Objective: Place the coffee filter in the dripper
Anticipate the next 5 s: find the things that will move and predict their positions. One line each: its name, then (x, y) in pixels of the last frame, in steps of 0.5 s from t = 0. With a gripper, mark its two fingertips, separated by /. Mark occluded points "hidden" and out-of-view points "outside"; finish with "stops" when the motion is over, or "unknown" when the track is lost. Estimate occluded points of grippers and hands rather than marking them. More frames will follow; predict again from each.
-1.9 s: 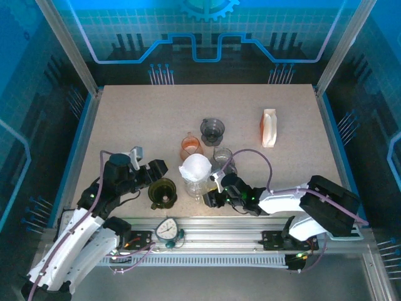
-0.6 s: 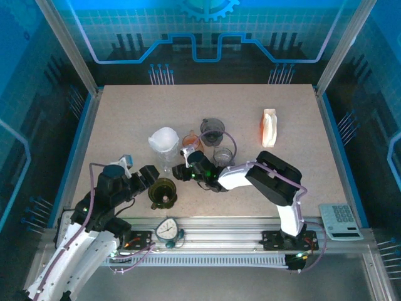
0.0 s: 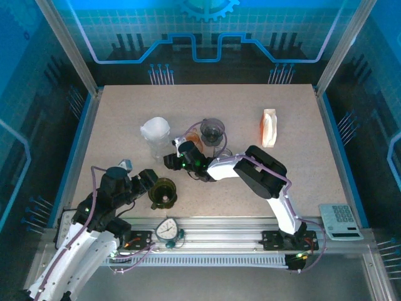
grey glass server: (222, 162) (222, 162) (222, 162) (222, 163) (221, 166) (218, 177) (215, 185) stops
dark green dripper: (163, 193) (163, 193) (163, 193) (163, 193) (163, 193) (163, 193) (163, 193) (163, 193) (165, 192) (172, 183) (184, 173)
robot's left gripper: (146, 183)/(156, 174) (146, 184)/(157, 175) (147, 183)/(158, 174) (148, 183)/(159, 174) (148, 183)/(160, 174) (149, 183)/(160, 174) (147, 188)/(156, 181) (148, 192)/(152, 189) (154, 196)/(156, 195) (163, 183)/(164, 182) (173, 175)/(175, 175)
robot's right gripper: (166, 158)/(173, 155) (173, 168)/(182, 164) (206, 159)/(217, 157) (226, 151)/(235, 150) (229, 157)/(230, 157) (224, 172)/(225, 172) (217, 178)/(228, 172) (222, 173)/(235, 169) (233, 175)/(246, 172) (243, 178)/(256, 176) (242, 189)/(254, 186)

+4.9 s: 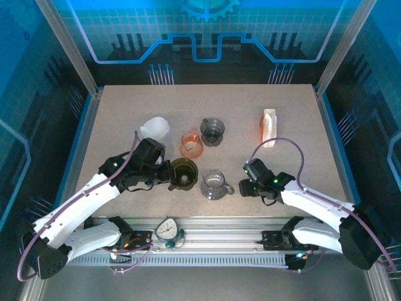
dark green dripper: (183, 174) (189, 172) (205, 172) (212, 172) stops
robot's left gripper: (172, 175)/(173, 175) (176, 173)/(177, 173) (194, 172)/(195, 172) (202, 172)/(203, 172) (200, 170)/(201, 170) (201, 172)/(202, 172) (194, 169)/(209, 168) (174, 166)/(195, 166) (169, 173)/(189, 171) stops
robot's right gripper: (244, 187)/(255, 185) (232, 192)/(243, 189) (236, 181)/(248, 179) (244, 184)/(257, 182) (245, 184)/(257, 182) (245, 184)/(258, 183) (244, 184)/(258, 182) (248, 168)/(262, 168) (256, 132)/(270, 134) (261, 124)/(269, 126) (265, 122)/(270, 124)

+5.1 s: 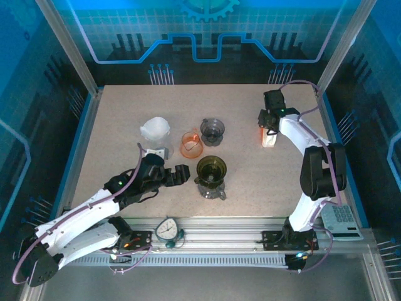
white paper coffee filter: (268, 127) (268, 127) (268, 127) (266, 126) (260, 130) (244, 152) (226, 166) (220, 167) (214, 167) (209, 167) (210, 167)
robot's left gripper: (167, 173)/(187, 170) (167, 172)/(186, 170) (166, 172)/(186, 169) (166, 172)/(186, 169) (167, 173)/(186, 170) (168, 173)/(187, 169) (171, 172)/(190, 169) (174, 172)/(192, 170) (174, 173)/(192, 170) (175, 174)/(193, 171) (184, 158)/(200, 156)
robot's right gripper: (265, 121)/(270, 123) (267, 122)/(268, 123) (268, 120)/(269, 120) (267, 116)/(268, 116) (263, 122)/(264, 122) (247, 151)/(247, 151) (231, 162)/(232, 161) (216, 163)/(216, 163) (210, 168)/(210, 168) (208, 172)/(217, 164) (221, 170)/(235, 161)

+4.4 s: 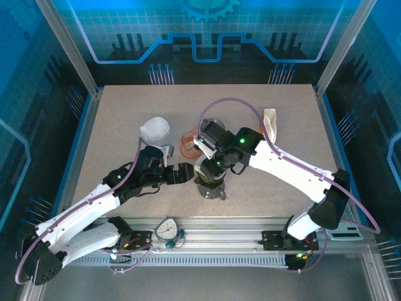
robot's left gripper: (175, 173)/(193, 171) (180, 164)/(197, 162) (192, 164)/(205, 165) (192, 169)/(202, 170) (190, 172)/(201, 173) (190, 172)/(201, 173) (190, 172)/(201, 173) (189, 170)/(202, 172) (192, 167)/(204, 169) stops
robot's right gripper: (207, 172)/(214, 166) (218, 169)/(231, 160) (229, 169)/(245, 161) (228, 167)/(245, 160) (218, 163)/(234, 156) (213, 166)/(228, 157) (212, 170)/(228, 160) (212, 170)/(227, 161) (212, 170)/(227, 161) (216, 163)/(233, 155) (223, 166)/(239, 160)

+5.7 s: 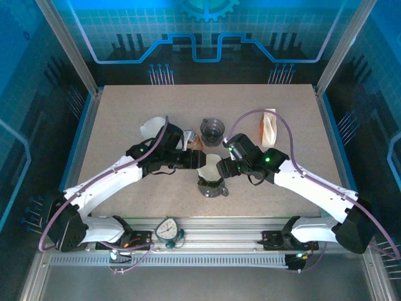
robot's left gripper: (196, 161)/(206, 161) (193, 167)/(201, 167) (193, 168)/(200, 168) (192, 168)/(201, 168) (194, 168)/(200, 167) (195, 168)/(199, 168) (193, 168)/(201, 168) (189, 165)/(203, 164) (174, 164)/(192, 162) (166, 165)/(185, 162) (166, 166)/(184, 162)
robot's right gripper: (222, 166)/(238, 160) (216, 161)/(233, 154) (211, 168)/(226, 159) (210, 168)/(225, 159) (210, 168)/(225, 159) (212, 164)/(228, 155) (227, 158)/(245, 150) (235, 176)/(253, 170) (230, 195)/(245, 188) (227, 191)/(239, 185) (221, 193)/(231, 187)

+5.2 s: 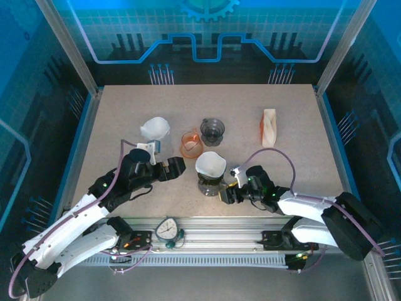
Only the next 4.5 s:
grey glass server: (212, 182) (209, 181) (200, 179) (187, 173) (180, 171) stops
dark green dripper: (211, 170) (208, 169) (199, 167) (183, 161) (175, 159) stops
white paper coffee filter: (211, 164) (209, 163) (199, 161) (183, 155) (174, 153) stops
robot's left gripper: (166, 166)/(184, 162) (165, 165)/(183, 162) (163, 163)/(180, 161) (160, 162)/(177, 160) (159, 163)/(177, 161) (159, 162)/(176, 160) (156, 162)/(173, 161) (154, 164)/(171, 163) stops
robot's right gripper: (220, 192)/(229, 187) (216, 191)/(223, 185) (208, 188)/(215, 182) (194, 183)/(200, 177) (185, 181)/(193, 175) (201, 178)/(213, 171) (199, 143)/(213, 144) (198, 140)/(210, 144) (198, 141)/(205, 143) (204, 141)/(206, 142)

